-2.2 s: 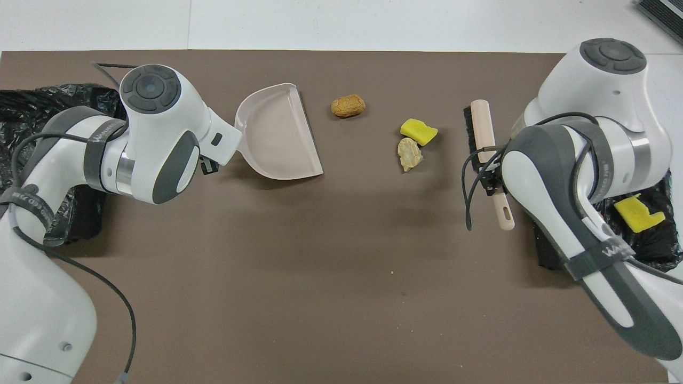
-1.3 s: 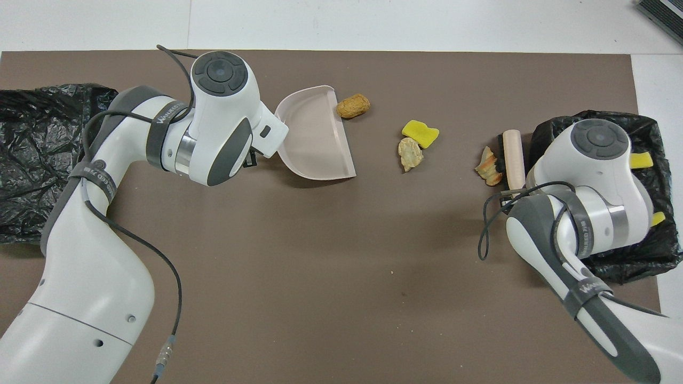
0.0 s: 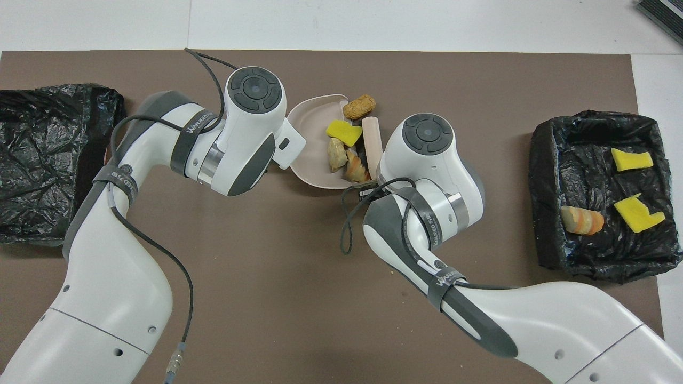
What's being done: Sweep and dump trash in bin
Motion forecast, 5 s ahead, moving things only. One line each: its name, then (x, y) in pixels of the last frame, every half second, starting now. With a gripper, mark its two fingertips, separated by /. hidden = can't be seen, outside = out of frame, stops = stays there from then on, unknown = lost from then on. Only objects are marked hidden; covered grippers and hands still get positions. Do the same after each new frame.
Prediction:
beige dustpan: (314, 143) (314, 143) (314, 143) (313, 144) (311, 146) (303, 151) (280, 161) (250, 171) (153, 159) (65, 142) (7, 156)
beige hand brush: (378, 171) (351, 172) (366, 156) (390, 131) (356, 156) (371, 161) (381, 174) (370, 203) (336, 260) (331, 283) (332, 287)
brown bread nugget: (360, 107) (360, 105) (359, 104) (348, 106) (310, 117) (302, 121) (284, 127) (258, 136) (162, 122) (76, 102) (5, 116)
yellow sponge piece: (344, 132) (311, 129) (309, 129) (305, 130) (302, 136) (297, 142) (277, 150) (249, 160) (151, 148) (66, 132) (2, 143)
pale bread scrap: (336, 155) (305, 161) (304, 162) (302, 164) (301, 168) (293, 169) (270, 175) (240, 183) (140, 174) (52, 157) hidden
orange striped croissant piece: (355, 166) (322, 168) (324, 167) (322, 168) (319, 171) (312, 176) (292, 185) (264, 196) (166, 189) (82, 173) (4, 188)
robot's left gripper: (257, 155)/(255, 143) (257, 156)/(255, 143) (256, 159)/(253, 146) (252, 164)/(249, 152) (252, 168)/(249, 155) (245, 166)/(243, 154) (215, 178)/(213, 165) (143, 177)/(142, 162) (33, 168)/(32, 153) outside outside
robot's right gripper: (389, 199)/(379, 201) (356, 203)/(346, 204) (398, 167)/(387, 168) (400, 160)/(391, 162) (364, 190)/(354, 192) (378, 190)/(368, 192) (407, 203)/(395, 205) (370, 261)/(358, 262) (341, 301)/(329, 302) (347, 309)/(326, 311) (385, 288)/(339, 293)

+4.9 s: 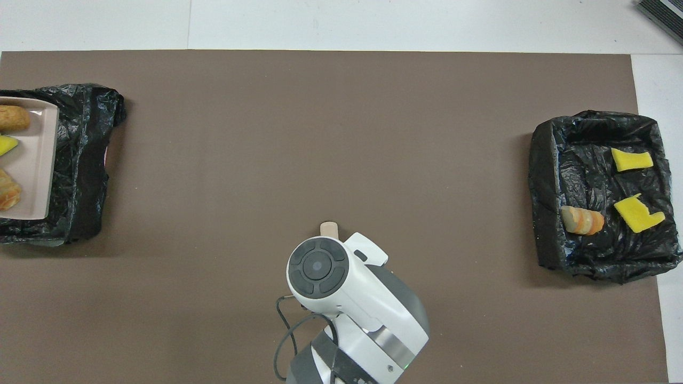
beige dustpan: (9, 158) (3, 150) hidden hidden (1, 149) (26, 135) (107, 132) (188, 135) (267, 124) (302, 125) (321, 127)
brown bread nugget: (6, 117) (1, 111) (2, 112) (29, 112) (30, 112) hidden hidden (30, 112) stops
yellow sponge piece: (2, 145) (1, 137) (14, 131) (7, 137) (7, 138) hidden hidden (7, 138) stops
orange striped croissant piece: (4, 189) (1, 184) (30, 152) (45, 143) (46, 143) hidden hidden hidden (46, 143) stops
robot's left gripper: outside outside outside outside outside outside (103, 185)/(91, 172) (229, 184)/(215, 179) (283, 171)/(269, 169) (314, 167)/(301, 167) (329, 173)/(316, 173)
robot's right gripper: (372, 298)/(328, 302) (440, 246)/(389, 253) (522, 198)/(471, 208) (581, 185)/(528, 189) (619, 176)/(565, 180) (642, 172)/(587, 172) stops

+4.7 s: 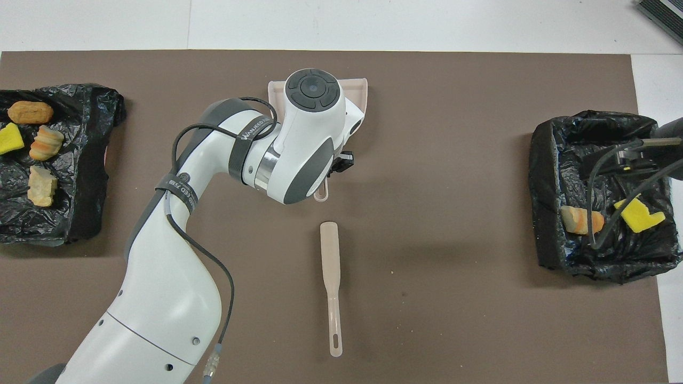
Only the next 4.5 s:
robot's left gripper: (327, 171)/(314, 172) (332, 174)/(319, 175) (333, 174)/(320, 175) (336, 174)/(319, 175) (342, 166)/(303, 168) (294, 160)/(249, 162) (208, 167)/(156, 161) (130, 172)/(71, 169) (80, 184)/(18, 177) (79, 185)/(17, 178)

